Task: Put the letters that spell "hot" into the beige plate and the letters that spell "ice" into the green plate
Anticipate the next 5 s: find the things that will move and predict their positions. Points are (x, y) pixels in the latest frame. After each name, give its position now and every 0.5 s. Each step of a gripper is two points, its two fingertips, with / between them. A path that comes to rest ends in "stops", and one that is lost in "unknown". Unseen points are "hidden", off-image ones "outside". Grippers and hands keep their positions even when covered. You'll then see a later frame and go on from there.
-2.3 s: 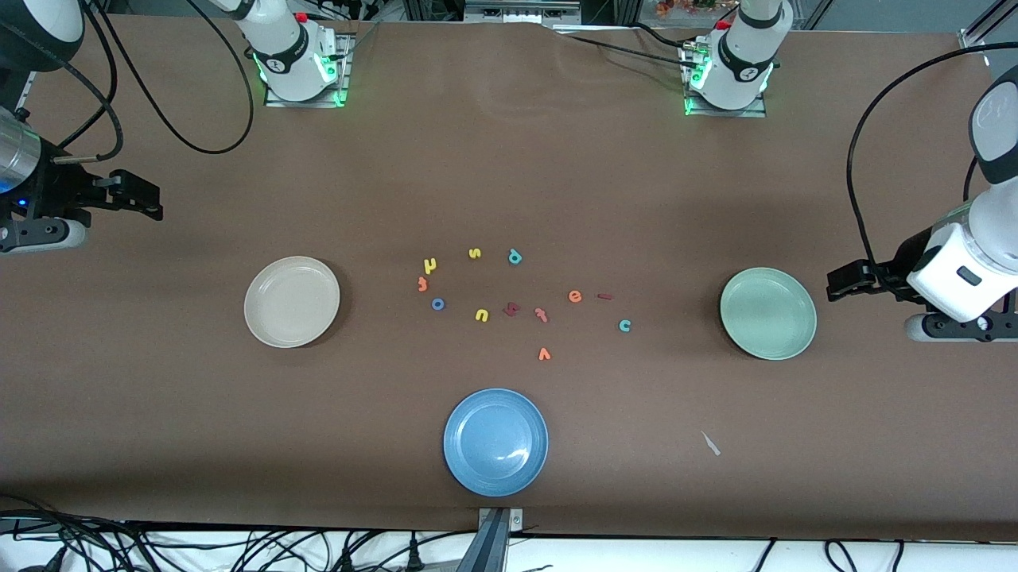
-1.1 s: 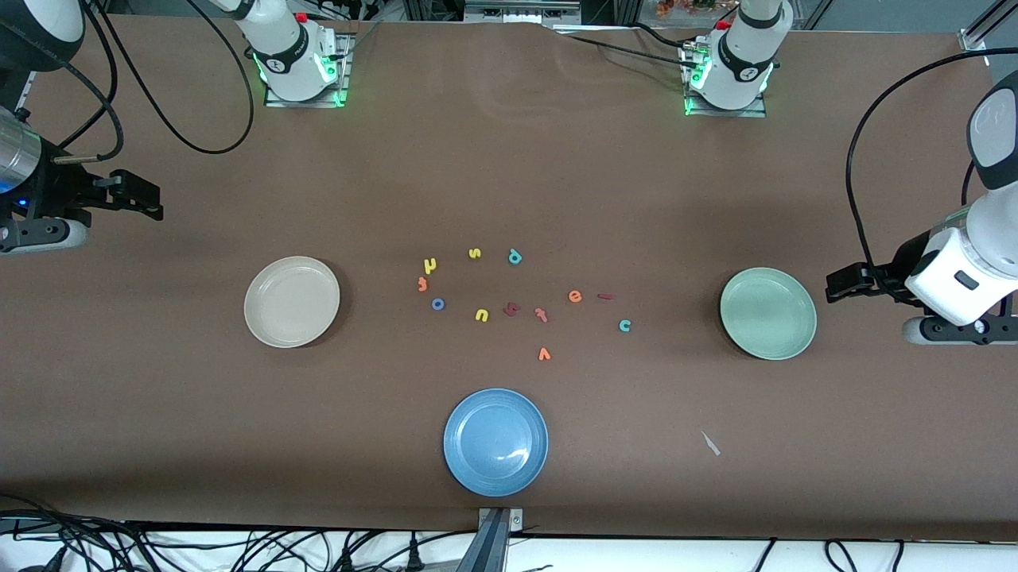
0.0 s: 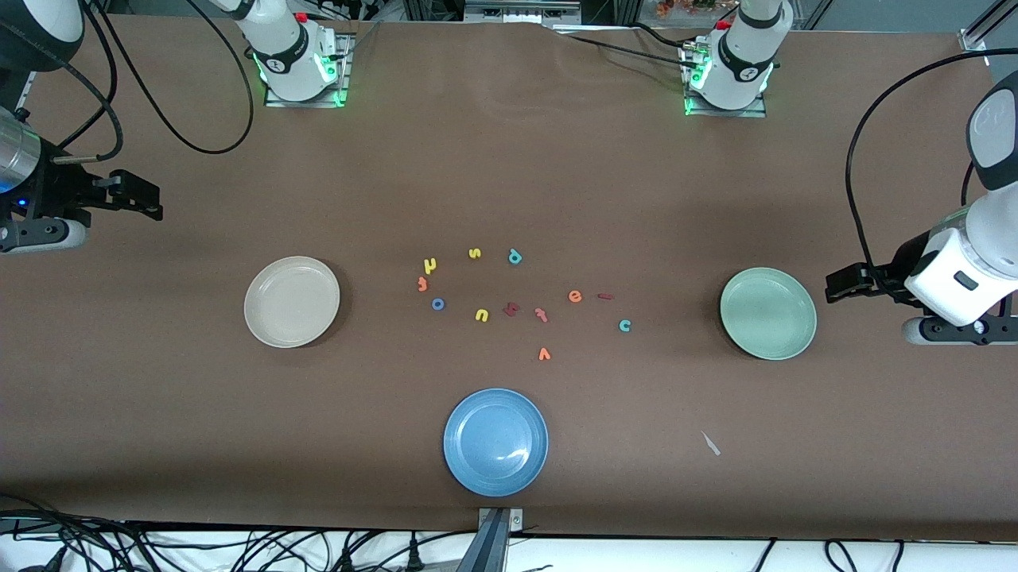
robot's left gripper: (830, 296)/(891, 296) (830, 296)/(891, 296) (830, 296)/(891, 296) (811, 298)/(870, 299) (709, 318)/(761, 315) (653, 342)/(694, 319) (616, 351)/(648, 324) (615, 342)/(640, 322) (607, 332)/(629, 314) (611, 329)/(623, 320) (616, 329)/(625, 322)
robot's right gripper: (93, 221)/(158, 214) (93, 221)/(158, 214) (93, 221)/(158, 214) (96, 221)/(161, 214) (96, 221)/(161, 214) (116, 230)/(178, 223) (142, 249)/(201, 242) (199, 262)/(257, 252) (301, 289)/(353, 281) (376, 295)/(421, 289) (395, 282)/(439, 276)

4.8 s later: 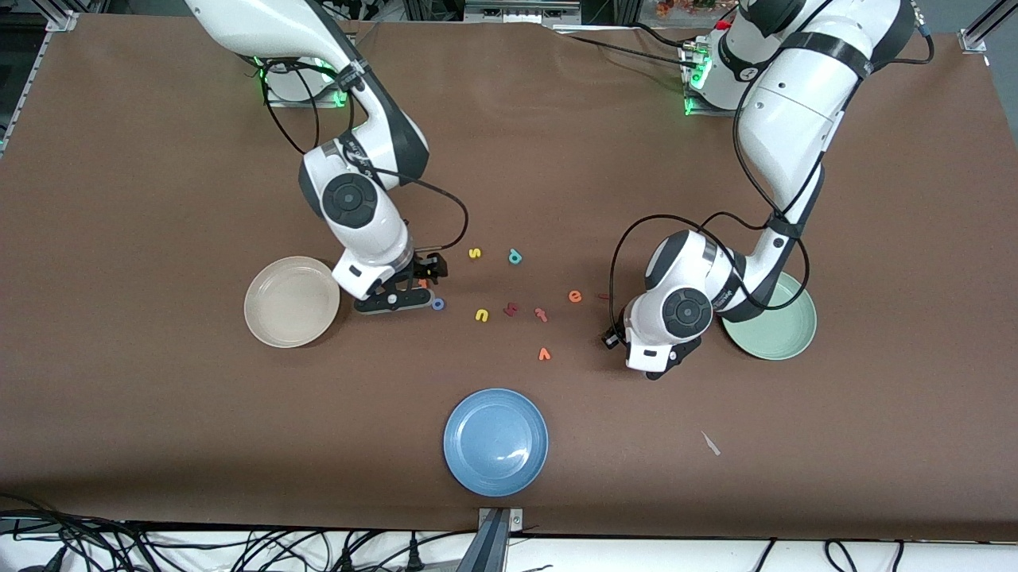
orange letter t: (422, 284) hidden hidden hidden hidden hidden hidden hidden hidden (280, 296) (280, 296)
robot's left gripper: (613, 329)/(624, 320) (626, 335)/(635, 328) (708, 330)/(718, 324) (785, 314)/(796, 310) (785, 313)/(803, 308) (736, 327)/(777, 311) (622, 316)/(656, 294) (601, 317)/(625, 290) (592, 305)/(607, 284) (598, 301)/(607, 289) (600, 301)/(608, 288)
robot's right gripper: (387, 287)/(432, 281) (396, 283)/(438, 278) (397, 281)/(438, 277) (398, 279)/(435, 275) (402, 279)/(432, 275) (406, 283)/(431, 279) (416, 283)/(423, 282) (408, 287)/(415, 285) (320, 290)/(328, 287) (275, 287)/(285, 283) (299, 285)/(325, 276)

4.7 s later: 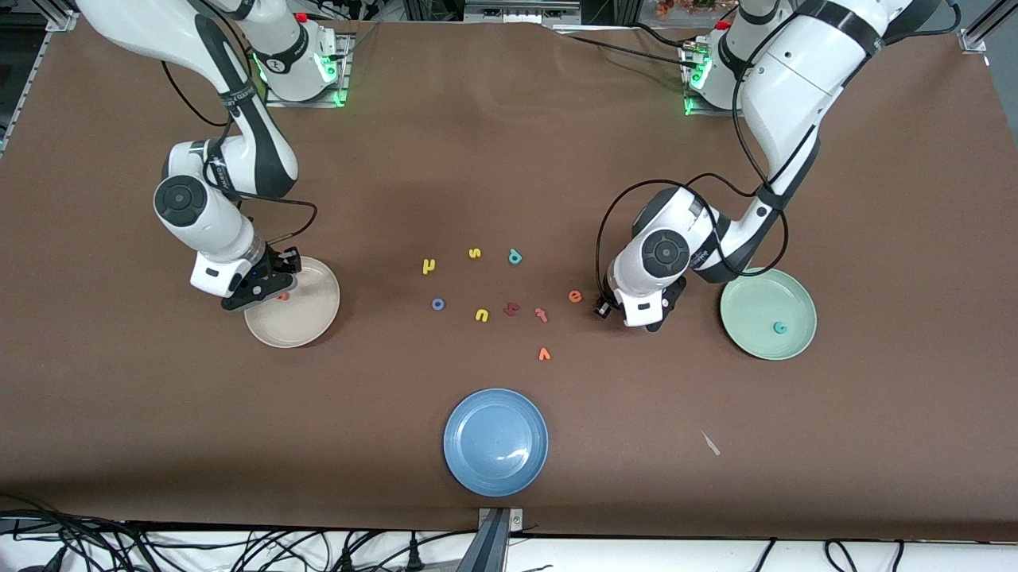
yellow letter h: (429, 265) hidden hidden hidden hidden hidden hidden hidden hidden hidden (312, 304)
robot's left gripper: (600, 301)/(609, 288) (602, 298)/(607, 292) (618, 313)/(620, 310) (749, 323)/(752, 321) (769, 314)/(778, 311) (698, 326)/(734, 307) (583, 305)/(618, 282) (555, 297)/(590, 280) (560, 302)/(584, 289) (565, 299)/(578, 292) (568, 302)/(578, 297)
robot's right gripper: (270, 289)/(291, 280) (325, 281)/(352, 273) (387, 273)/(415, 268) (412, 270)/(440, 266) (415, 272)/(441, 269) (425, 271)/(436, 270) (403, 278)/(414, 276) (295, 302)/(306, 297) (286, 302)/(312, 289) (315, 294)/(345, 282) (378, 292)/(409, 283)

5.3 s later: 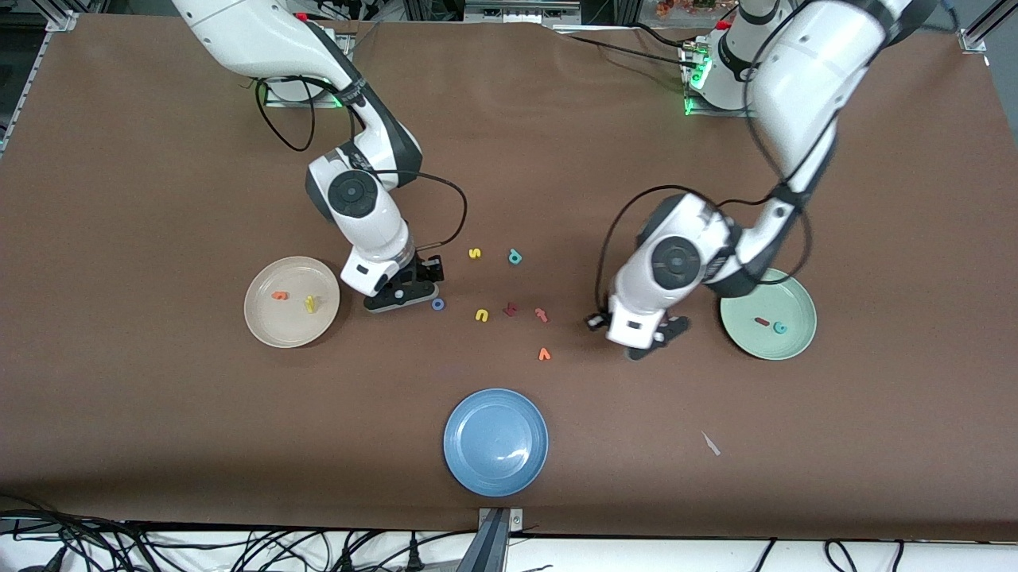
blue letter o: (437, 304) (437, 304) hidden hidden hidden (441, 327) (441, 327) hidden hidden hidden hidden
robot's left gripper: (604, 320)/(614, 314) (749, 308)/(761, 304) (761, 302)/(776, 299) (774, 335)/(818, 325) (855, 342)/(908, 330) (845, 335)/(901, 326) (842, 326)/(899, 317) (813, 306)/(876, 299) (818, 294)/(876, 283) (832, 288)/(890, 284) (831, 287)/(889, 284)
robot's right gripper: (401, 296)/(432, 288) (420, 296)/(449, 291) (426, 298)/(454, 293) (429, 302)/(444, 299) (434, 302)/(439, 301) (421, 309)/(438, 306) (424, 312)/(452, 307) (422, 331)/(450, 326) (427, 332)/(454, 327) (435, 331)/(453, 327) (436, 330)/(448, 327)

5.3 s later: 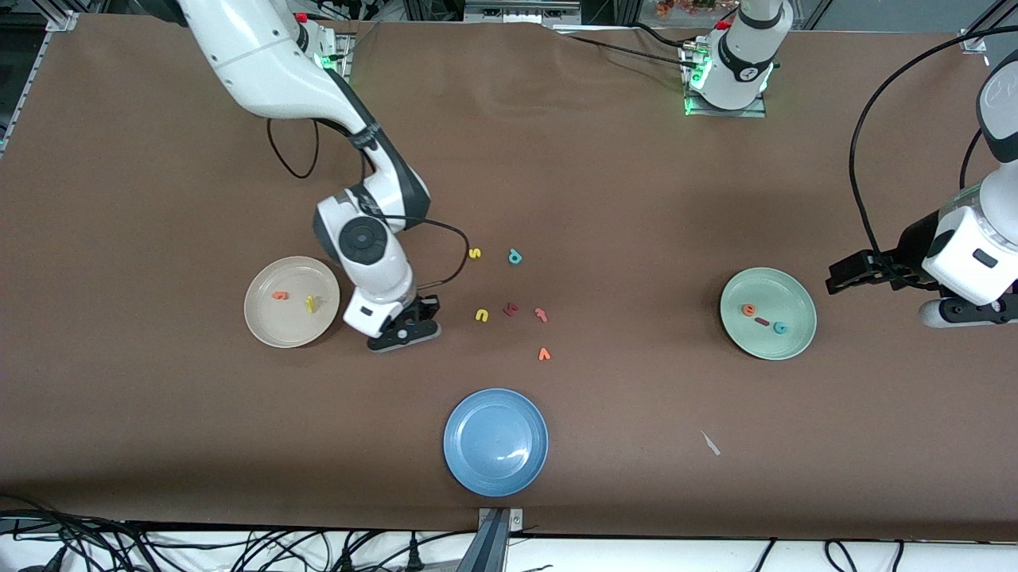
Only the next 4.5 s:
robot's right gripper: (404, 329)/(416, 326) (307, 291)/(320, 285) (294, 273)/(308, 267) (288, 283)/(306, 276) (260, 281)/(305, 265) (184, 219)/(243, 201) (118, 194)/(184, 180) (101, 195)/(170, 182) (97, 195)/(166, 183) (90, 196)/(160, 185)

